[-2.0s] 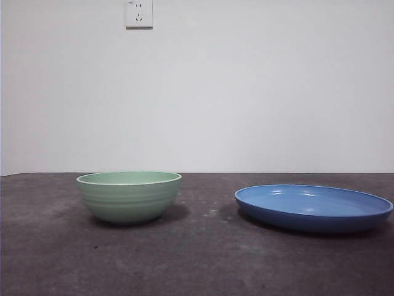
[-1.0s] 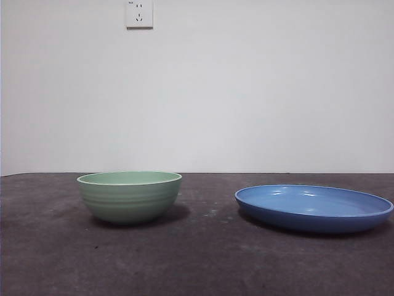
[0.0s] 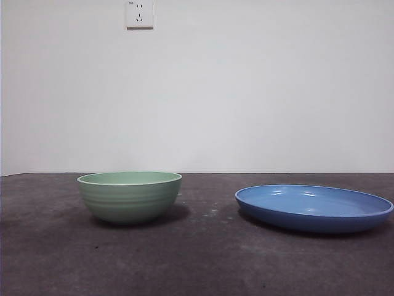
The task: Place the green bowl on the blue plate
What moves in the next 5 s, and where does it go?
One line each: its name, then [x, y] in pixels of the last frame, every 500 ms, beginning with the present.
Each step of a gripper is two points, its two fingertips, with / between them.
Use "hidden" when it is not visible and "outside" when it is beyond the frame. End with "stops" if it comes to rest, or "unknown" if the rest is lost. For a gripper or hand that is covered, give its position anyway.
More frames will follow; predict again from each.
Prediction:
green bowl: [129, 197] [129, 197] [129, 197] [129, 197] [129, 197] [129, 197] [128, 197] [141, 164] [190, 119] [246, 123] [297, 161]
left gripper: outside outside [9, 73]/[63, 39] [54, 128]/[107, 116] [63, 179]/[116, 173] [74, 192]/[107, 188] [84, 189]/[95, 188] [100, 155]/[106, 155] [148, 115]/[154, 114] [203, 122]/[208, 120] [253, 159]/[258, 158]

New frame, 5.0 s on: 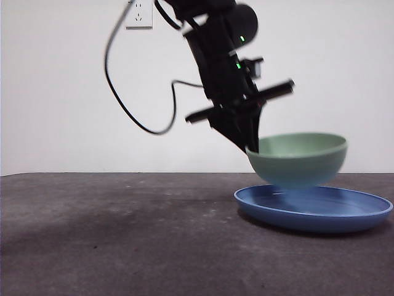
green bowl: [297, 160] [305, 188] [308, 194] [308, 194] [308, 194] [308, 194] [308, 194] [308, 194] [308, 194] [305, 189] [280, 166]
blue plate: [314, 208] [314, 208] [314, 208] [314, 208] [314, 208] [314, 208] [314, 208] [314, 208] [314, 208] [312, 204] [286, 183]
left gripper: [252, 158]/[257, 157] [258, 183]/[264, 182] [243, 179]/[273, 174] outside outside outside outside outside outside outside outside
right gripper: outside outside outside outside outside outside outside outside [368, 191]/[390, 205] [367, 201]/[375, 203] [342, 177]/[348, 179]

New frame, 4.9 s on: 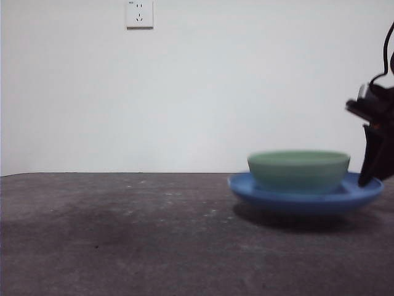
green bowl: [299, 176] [235, 143] [197, 171] [186, 190] [186, 193] stops
blue plate: [305, 192] [238, 160] [199, 190] [189, 207] stops
right gripper: [360, 186]/[367, 188] [296, 156]/[301, 158] [260, 185]/[265, 187] [247, 198]/[261, 205] [259, 139]/[279, 149] [295, 34]/[316, 52] [348, 1]/[369, 5] [350, 0]/[371, 2] outside outside outside

